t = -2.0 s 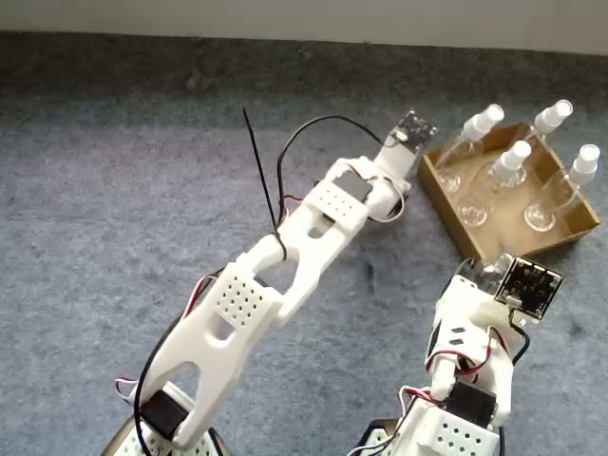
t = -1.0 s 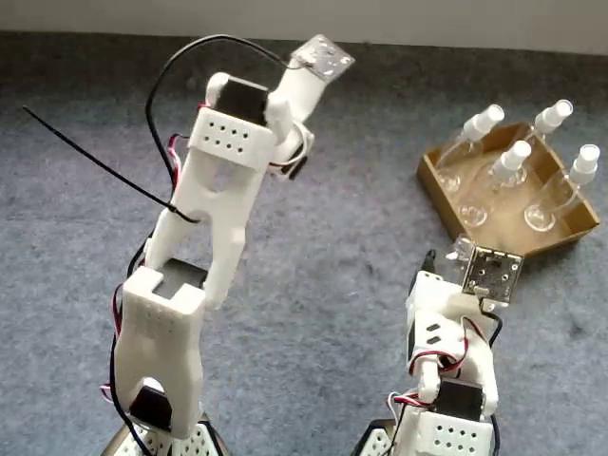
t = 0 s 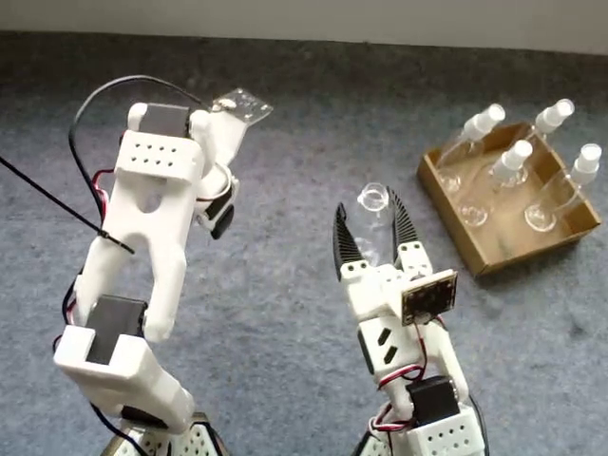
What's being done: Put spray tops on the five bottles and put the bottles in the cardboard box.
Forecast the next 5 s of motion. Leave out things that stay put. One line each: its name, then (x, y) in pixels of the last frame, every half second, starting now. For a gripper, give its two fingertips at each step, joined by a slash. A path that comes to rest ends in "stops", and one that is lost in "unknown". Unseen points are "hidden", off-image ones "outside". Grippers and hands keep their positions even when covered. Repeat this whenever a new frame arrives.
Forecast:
clear plastic bottle: (371, 226) (361, 216) (353, 226) (353, 231) (352, 236) (351, 238) (351, 238) (351, 238) (329, 246) (324, 235) (321, 228)
white spray top with tube: hidden hidden hidden hidden (219, 281) (216, 269) (215, 255) hidden (238, 132) (271, 104) (293, 88)
left gripper: (199, 219)/(215, 229) (200, 256)/(217, 265) (204, 262)/(220, 271) (208, 269)/(224, 279) (211, 276)/(227, 288) (208, 268)/(223, 281) (202, 252)/(218, 264) (199, 195)/(218, 208) (224, 128)/(252, 140) (252, 91)/(292, 100) (271, 69)/(320, 76)
right gripper: (340, 202)/(389, 187) (330, 199)/(377, 183) (323, 209)/(367, 194) (323, 214)/(366, 199) (323, 219)/(365, 204) (323, 221)/(365, 206) (323, 221)/(365, 206) (323, 221)/(365, 206) (298, 233)/(338, 213) (293, 217)/(335, 195) (290, 207)/(333, 184)

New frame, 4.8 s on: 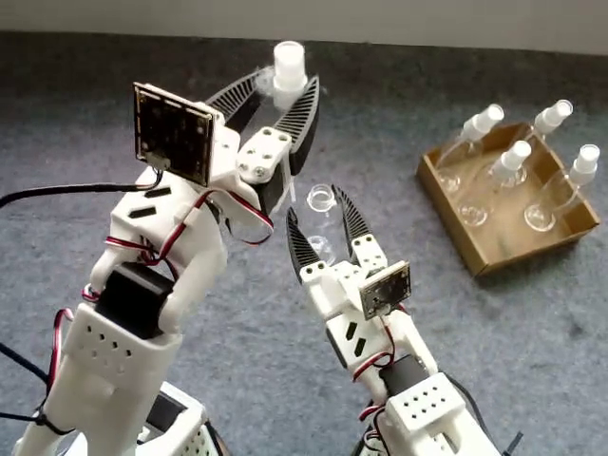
white spray top with tube: (290, 87) (297, 89) (305, 91) (312, 116) (321, 147) (325, 169) (320, 181) (317, 190) stops
left gripper: (269, 68)/(316, 76) (274, 70)/(325, 77) (280, 71)/(334, 78) (297, 97)/(339, 107) (306, 131)/(344, 142) (312, 153)/(349, 165) (306, 168)/(343, 179) (300, 178)/(339, 188) (298, 180)/(338, 191) (291, 184)/(332, 199) (284, 189)/(325, 208)

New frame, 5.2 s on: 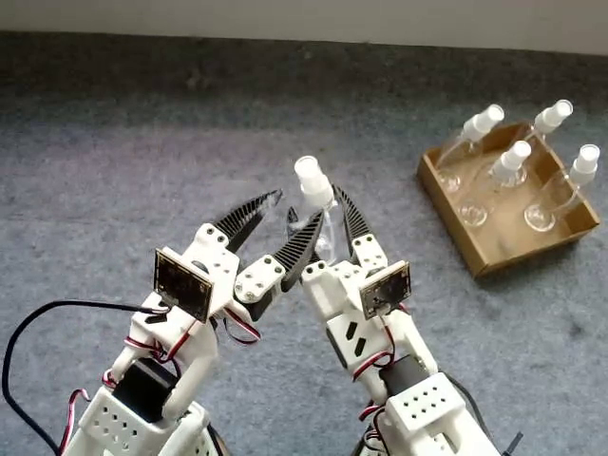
left gripper: (281, 191)/(323, 211) (287, 184)/(344, 213) (295, 169)/(348, 192) (296, 163)/(347, 184) (299, 167)/(345, 183) (302, 171)/(342, 182) (303, 180)/(339, 190) (309, 175)/(343, 187) (318, 168)/(349, 182) (312, 171)/(344, 183) (305, 177)/(343, 191)

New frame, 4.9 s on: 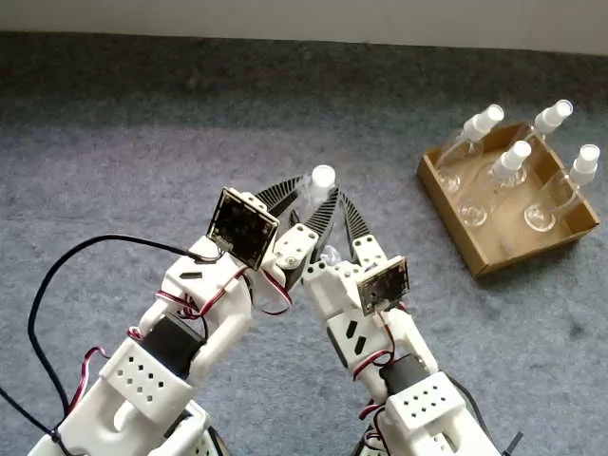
clear plastic bottle: (324, 232) (324, 232) (324, 232) (324, 232) (325, 231) (330, 229) (414, 210) (498, 192) (581, 173) (591, 189) (566, 207)
white spray top with tube: (321, 191) (323, 189) (323, 190) (323, 190) (324, 190) (328, 188) (421, 172) (513, 155) (606, 139) hidden (596, 175)
left gripper: (305, 176)/(338, 186) (305, 180)/(363, 209) (295, 189)/(352, 221) (248, 201)/(302, 233) (183, 203)/(199, 206) (153, 223)/(166, 225) (155, 255)/(168, 256) (157, 286)/(171, 287) (160, 317)/(173, 318) (166, 323)/(179, 325) (175, 330)/(188, 333)
right gripper: (293, 210)/(339, 191) (292, 209)/(338, 190) (292, 209)/(338, 190) (292, 209)/(338, 190) (293, 209)/(339, 190) (298, 206)/(344, 188) (391, 181)/(432, 176) (484, 155)/(520, 164) (577, 130)/(606, 152) (594, 146)/(606, 173) (561, 168)/(601, 191)

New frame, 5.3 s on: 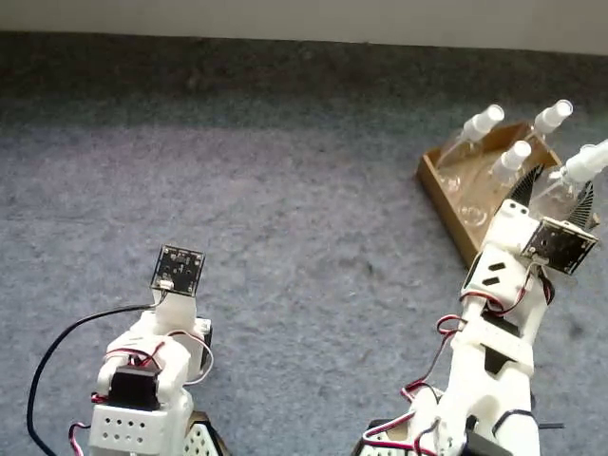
clear plastic bottle: (551, 199) (543, 206) (536, 212) (532, 216) (531, 221) (530, 224) (529, 227) (527, 228) stops
white spray top with tube: (583, 165) (575, 172) (567, 179) (565, 186) (566, 196) (567, 200) (568, 204) (565, 202) (560, 198) stops
left gripper: (175, 330)/(188, 333) (175, 330)/(188, 333) (176, 330)/(189, 333) (176, 330)/(189, 333) (176, 330)/(189, 333) (176, 330)/(189, 333) (176, 330)/(189, 333) (176, 330)/(189, 333) (176, 330)/(189, 333) (176, 330)/(189, 333) (162, 326)/(176, 326)
right gripper: (541, 164)/(591, 181) (534, 171)/(581, 188) (527, 179)/(570, 194) (526, 183)/(570, 200) (531, 186)/(579, 208) (532, 189)/(582, 211) (531, 195)/(596, 223) (533, 198)/(598, 232) (529, 200)/(593, 236) (503, 204)/(575, 228) (425, 242)/(504, 246)

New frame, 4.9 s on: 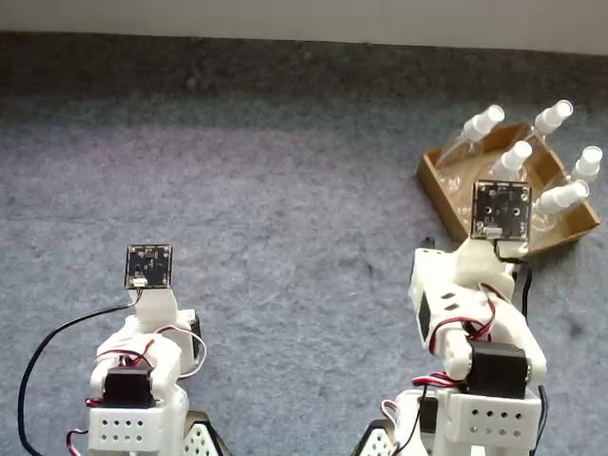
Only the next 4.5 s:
right gripper: (428, 238)/(508, 244) (410, 256)/(486, 253) (428, 249)/(521, 255) (439, 258)/(535, 266) (431, 243)/(521, 251) (400, 253)/(468, 256) (396, 275)/(459, 276) (391, 319)/(450, 319) stops

